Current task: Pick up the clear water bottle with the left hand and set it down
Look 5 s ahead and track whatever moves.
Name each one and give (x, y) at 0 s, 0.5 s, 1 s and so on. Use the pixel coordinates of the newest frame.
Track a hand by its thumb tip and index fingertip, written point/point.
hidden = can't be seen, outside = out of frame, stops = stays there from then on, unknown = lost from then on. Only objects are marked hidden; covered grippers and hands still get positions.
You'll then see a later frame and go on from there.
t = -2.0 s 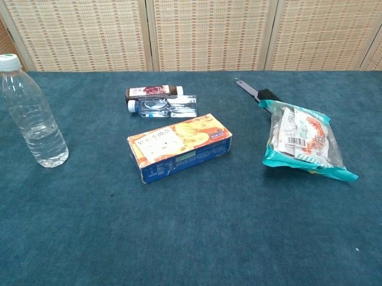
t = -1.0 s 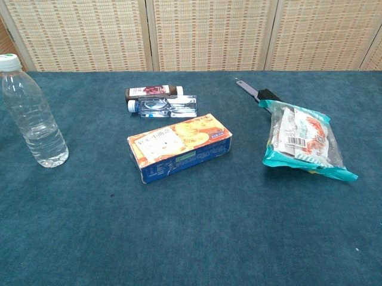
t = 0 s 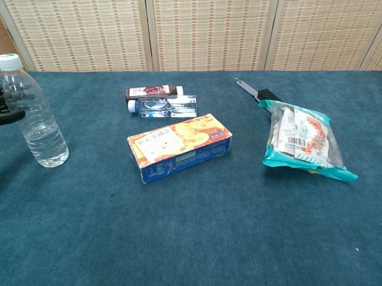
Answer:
tall clear water bottle: (34, 113) (37, 113) (37, 110) (22, 101) (11, 82) (16, 67) (1, 70) (11, 69) (10, 70) (2, 46) (11, 65)
left black robot hand: (24, 114)/(33, 95) (31, 115)/(44, 96) (42, 117)/(45, 100) (29, 103)/(32, 91) (21, 87)/(23, 67) (12, 53)/(15, 40) (10, 74)/(9, 52) (20, 67)/(20, 47) (14, 62)/(15, 45) (6, 42)/(7, 29) (22, 70)/(22, 49)

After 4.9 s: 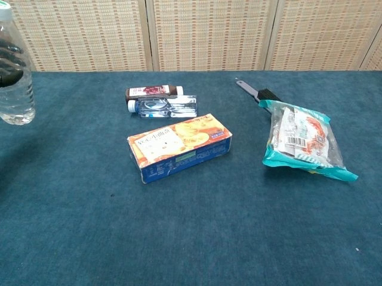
tall clear water bottle: (11, 67) (8, 60) (22, 88) (24, 100) (22, 105) (16, 109) (22, 108) (26, 106) (24, 101) (21, 100) (20, 99)
left black robot hand: (23, 73)/(23, 51) (18, 61)/(18, 41) (33, 91)/(31, 73) (33, 100)/(28, 85) (29, 108)/(21, 87) (20, 117)/(12, 92) (25, 120)/(13, 95) (29, 120)/(12, 94) (26, 112)/(15, 83) (20, 111)/(11, 83) (5, 118)/(0, 91)

